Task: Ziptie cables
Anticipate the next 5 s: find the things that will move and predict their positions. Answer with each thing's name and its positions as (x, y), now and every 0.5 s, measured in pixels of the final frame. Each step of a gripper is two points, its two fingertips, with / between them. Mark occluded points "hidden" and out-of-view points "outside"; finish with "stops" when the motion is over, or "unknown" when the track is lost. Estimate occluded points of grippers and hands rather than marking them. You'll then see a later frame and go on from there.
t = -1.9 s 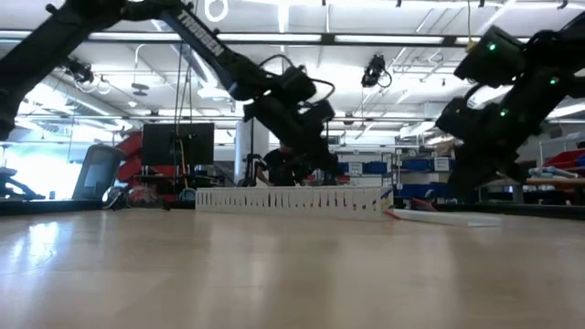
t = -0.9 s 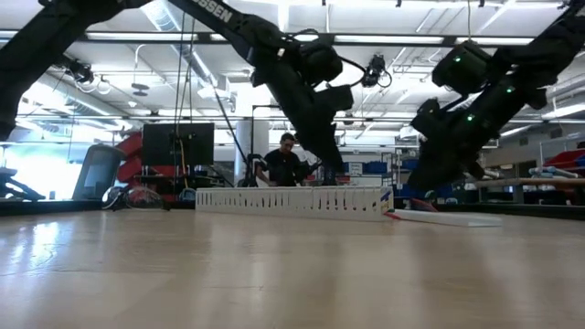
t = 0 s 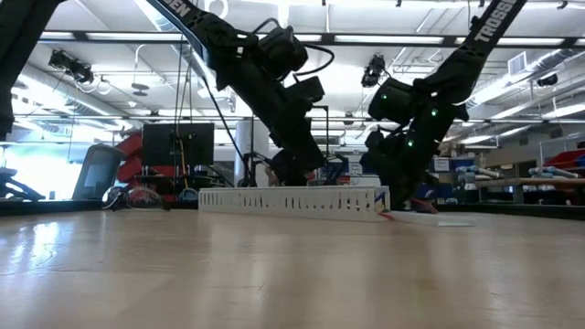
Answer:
long white duct cover: (428, 218) (481, 202) (448, 175) (437, 177) (427, 178) (420, 177) (418, 171) (416, 167) (416, 167) (416, 173) (416, 180)
robot's left gripper: (323, 164)/(323, 164) (315, 160)/(315, 160) (255, 157)/(256, 156) (229, 180)/(228, 180) (225, 168)/(223, 170) (228, 161)/(217, 175) (232, 148)/(221, 163) (259, 156)/(249, 172) (252, 168)/(251, 169) (236, 193)/(236, 194) (243, 171)/(243, 171)
robot's right gripper: (386, 225)/(388, 225) (402, 192)/(402, 192) (393, 162)/(393, 162) (400, 169)/(400, 170) (417, 195)/(417, 195) (410, 182)/(410, 182) (389, 178)/(389, 178) (380, 173)/(380, 173) (390, 180)/(390, 180) (383, 184)/(384, 190) (390, 143)/(390, 150)

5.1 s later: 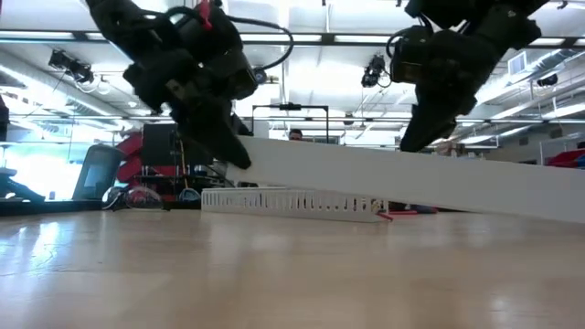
long white duct cover: (418, 179) (416, 177) (413, 192) (420, 209) (422, 213) (428, 206) (437, 222) (439, 228) stops
robot's left gripper: (247, 166)/(247, 166) (244, 159)/(244, 159) (250, 190)/(250, 189) (264, 219)/(267, 206) (270, 222)/(273, 207) (274, 204)/(273, 188) (253, 189)/(256, 191) (270, 174)/(275, 173) (272, 179)/(281, 175) (279, 221)/(289, 221) (291, 210)/(300, 211)
robot's right gripper: (402, 146)/(401, 152) (381, 159)/(378, 164) (382, 159)/(379, 165) (392, 153)/(387, 161) (392, 153)/(387, 161) (388, 159)/(384, 165) (373, 165)/(372, 170) (404, 217)/(408, 220) (391, 199)/(397, 204) (407, 216)/(412, 219) (380, 230)/(386, 230)

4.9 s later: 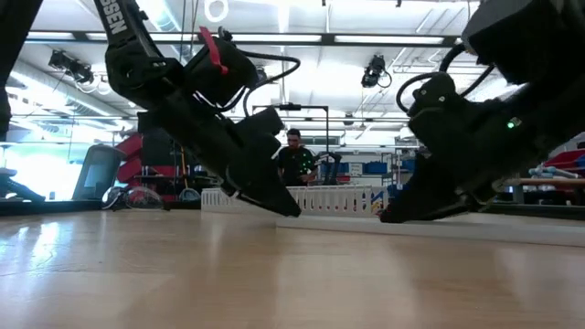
long white duct cover: (436, 229) (431, 229) (426, 229) (423, 228) (421, 228) (419, 221) (423, 186) (420, 175) (415, 171) stops
robot's left gripper: (289, 213)/(298, 213) (295, 180)/(303, 182) (256, 128)/(262, 132) (234, 140)/(239, 139) (226, 149)/(231, 147) (226, 156)/(223, 156) (235, 135)/(223, 144) (245, 124)/(230, 147) (261, 122)/(249, 142) (254, 135)/(254, 135) (258, 129)/(258, 129)
robot's right gripper: (388, 231)/(395, 232) (351, 223)/(355, 223) (334, 194)/(336, 194) (357, 183)/(357, 186) (345, 227)/(346, 226) (354, 225)/(354, 225) (365, 156)/(365, 156) (345, 137)/(345, 137) (324, 125)/(324, 125) (319, 126)/(319, 127) (318, 134)/(315, 142)

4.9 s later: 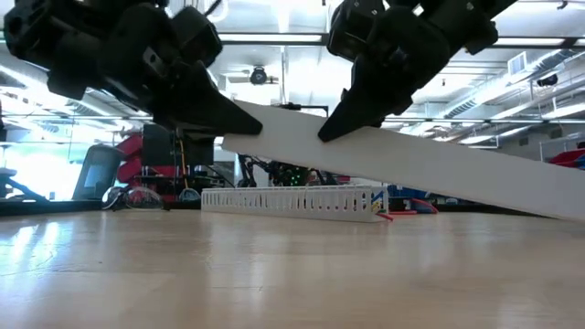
long white duct cover: (411, 165) (411, 182) (411, 195) (414, 193) (416, 191) (417, 189) (418, 190) (419, 189) (420, 188) (420, 189) (423, 191)
robot's left gripper: (259, 127)/(259, 127) (254, 144)/(254, 144) (260, 200)/(260, 200) (269, 192)/(270, 189) (275, 184)/(277, 177) (276, 177)/(278, 169) (279, 171)/(281, 164) (281, 171)/(283, 164) (283, 168)/(285, 160) (284, 174)/(289, 146) (284, 182)/(286, 159)
robot's right gripper: (319, 135)/(317, 143) (333, 140)/(327, 143) (351, 152)/(344, 154) (333, 146)/(332, 149) (327, 147)/(325, 146) (327, 156)/(318, 159) (324, 215)/(317, 199) (323, 211)/(318, 203) (323, 211)/(318, 203) (326, 212)/(319, 207) (342, 222)/(333, 219)

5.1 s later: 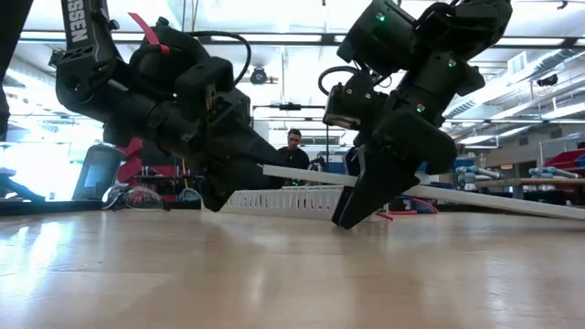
long white duct cover: (424, 192) (426, 192) (426, 192) (427, 191) (427, 191) (427, 191) (427, 200) (428, 225) (441, 224) stops
robot's left gripper: (283, 184)/(285, 163) (281, 186)/(281, 168) (280, 180)/(277, 159) (274, 182)/(271, 161) (283, 187)/(286, 179) (290, 154)/(294, 151) (283, 143)/(288, 143) (272, 129)/(277, 130) (256, 141)/(258, 144) (260, 134)/(262, 134) (259, 128)/(259, 128)
robot's right gripper: (345, 224)/(336, 221) (353, 229)/(344, 227) (364, 234)/(353, 232) (365, 235)/(354, 233) (364, 234)/(353, 232) (365, 235)/(355, 233) (367, 236)/(357, 234) (406, 234)/(389, 230) (462, 219)/(446, 219) (492, 188)/(472, 186) (481, 172)/(472, 165)

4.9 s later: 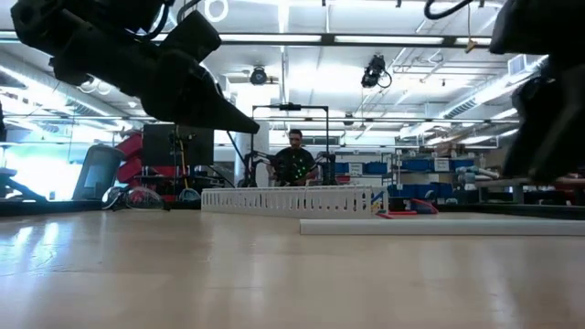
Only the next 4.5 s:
robot's left gripper: (259, 129)/(258, 129) (259, 127)/(259, 127) (259, 128)/(259, 127) (259, 127)/(259, 127) (261, 125)/(261, 125) (261, 124)/(261, 124) (261, 124)/(261, 124) (262, 123)/(261, 125) (262, 122)/(260, 127) (275, 139)/(273, 137)
robot's right gripper: (537, 181)/(508, 175) (365, 211)/(372, 207) (350, 211)/(356, 218) (344, 209)/(336, 207) (353, 237)/(341, 232) (350, 255)/(342, 245) (349, 254)/(344, 248) stops

